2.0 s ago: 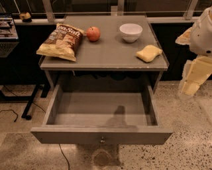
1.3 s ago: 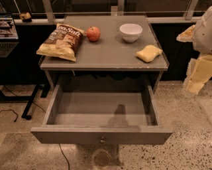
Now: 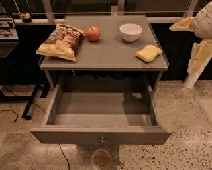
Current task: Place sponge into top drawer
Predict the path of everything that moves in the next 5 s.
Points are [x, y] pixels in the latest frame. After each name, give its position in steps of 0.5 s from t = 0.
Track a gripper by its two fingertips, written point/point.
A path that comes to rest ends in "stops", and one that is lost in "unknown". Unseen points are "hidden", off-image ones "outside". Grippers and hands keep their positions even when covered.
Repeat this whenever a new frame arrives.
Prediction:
robot gripper: [170, 28]/[190, 73] [170, 22]/[190, 67] [170, 16]/[190, 60] [165, 15]/[183, 58] [158, 17]/[174, 57] [160, 17]/[176, 57] [160, 20]/[176, 58] [155, 24]/[170, 61] [148, 29]/[164, 63] [143, 32]/[160, 64] [145, 30]/[160, 64]

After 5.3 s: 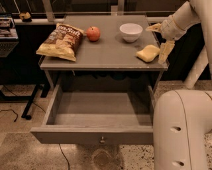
yellow sponge: [149, 53] [149, 53] [149, 53] [150, 54] [151, 57] [152, 58] [152, 58] [150, 54] [148, 50] [149, 49] [152, 52]
robot gripper: [146, 29]/[160, 63] [145, 33]/[160, 66] [144, 37]/[159, 69] [145, 43]/[157, 68] [146, 50]/[156, 67] [147, 52]/[156, 67] [147, 52]/[156, 67] [146, 47]/[154, 63] [145, 42]/[152, 59] [146, 41]/[152, 59] [150, 43]/[155, 62]

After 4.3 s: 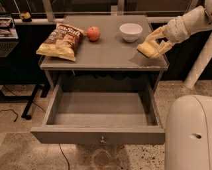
yellow sponge: [148, 48] [151, 51] [153, 54] [154, 58] [158, 62] [162, 66] [159, 78] [152, 90] [146, 94] [137, 97] [127, 101]
robot gripper: [145, 41]/[151, 58] [149, 43]/[154, 61] [149, 45]/[155, 64] [150, 48]/[157, 68] [155, 51]/[161, 74] [159, 54]/[165, 79] [157, 68]/[162, 90] [151, 81]/[154, 101] [144, 84]/[148, 105] [134, 88]/[138, 108] [125, 92]/[129, 111]

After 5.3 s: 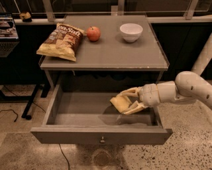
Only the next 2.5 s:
yellow sponge: [121, 103] [120, 104] [119, 105] [118, 105] [118, 104] [115, 110]
robot gripper: [118, 95]/[123, 113] [117, 96]/[122, 114] [116, 97]/[120, 114] [116, 98]/[120, 114] [116, 97]/[120, 114] [118, 88]/[124, 120]

